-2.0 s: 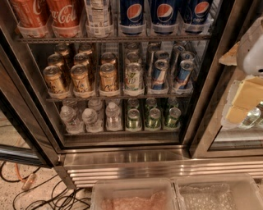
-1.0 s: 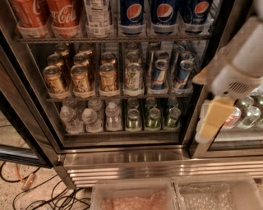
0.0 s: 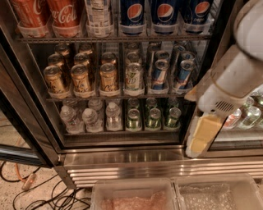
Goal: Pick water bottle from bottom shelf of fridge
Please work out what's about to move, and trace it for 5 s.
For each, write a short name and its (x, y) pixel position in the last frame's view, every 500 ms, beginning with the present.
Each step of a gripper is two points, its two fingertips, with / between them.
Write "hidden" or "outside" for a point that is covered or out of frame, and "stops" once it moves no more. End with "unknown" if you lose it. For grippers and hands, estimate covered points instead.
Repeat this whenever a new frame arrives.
robot gripper: (185, 98)/(191, 155) (167, 117)/(171, 172) (159, 125)/(159, 180) (155, 127)/(153, 182) (148, 136)/(143, 192) (136, 154)/(128, 205) (126, 168)/(113, 208) (125, 168)/(105, 207) (125, 166)/(97, 200) (125, 166)/(96, 198) (125, 166)/(95, 195)

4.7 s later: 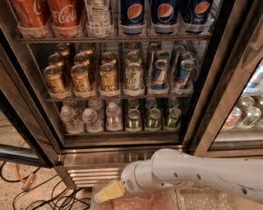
robot gripper: (125, 167)/(96, 199) (125, 166)/(94, 193) (124, 162)/(89, 191) (123, 159)/(85, 190) (124, 157)/(85, 185) (124, 153)/(85, 176) (124, 149)/(84, 167) (124, 146)/(83, 162) (124, 144)/(84, 159) (122, 142)/(82, 158) (122, 138)/(83, 153)

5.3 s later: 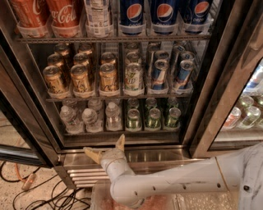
robot gripper: (123, 135)/(84, 148) (126, 133)/(87, 145) (127, 133)/(88, 142) (126, 132)/(86, 143) (125, 133)/(85, 143) (124, 132)/(86, 140) (121, 131)/(91, 134) (122, 128)/(93, 131) (123, 125)/(97, 127) (125, 122)/(100, 123) (124, 118)/(103, 119)

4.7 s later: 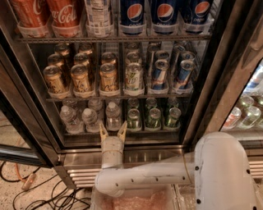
clear water bottle: (113, 117) (113, 115) (113, 114) (112, 116) (111, 118) (111, 119) (110, 119) (108, 120) (108, 121) (106, 122) (106, 122)
clear water bottle: (113, 106) (113, 105) (113, 105) (113, 105) (113, 105) (113, 106) (113, 107) (111, 109) (109, 112) (108, 113) (107, 114)
robot gripper: (126, 121)/(101, 122) (123, 117)/(104, 117) (122, 115)/(104, 115) (121, 115)/(104, 116) (120, 115)/(103, 116) (120, 115)/(102, 116) (120, 114)/(101, 116) (118, 115)/(99, 118) (117, 117)/(98, 120) (116, 117)/(97, 121) (115, 118)/(96, 123)

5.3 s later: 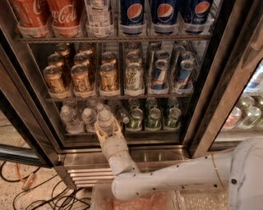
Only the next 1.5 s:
clear water bottle: (106, 122) (113, 124) (120, 126) (125, 128)
robot gripper: (114, 118)/(96, 123) (121, 120)/(104, 128) (129, 123)/(112, 133) (134, 125)/(117, 137)

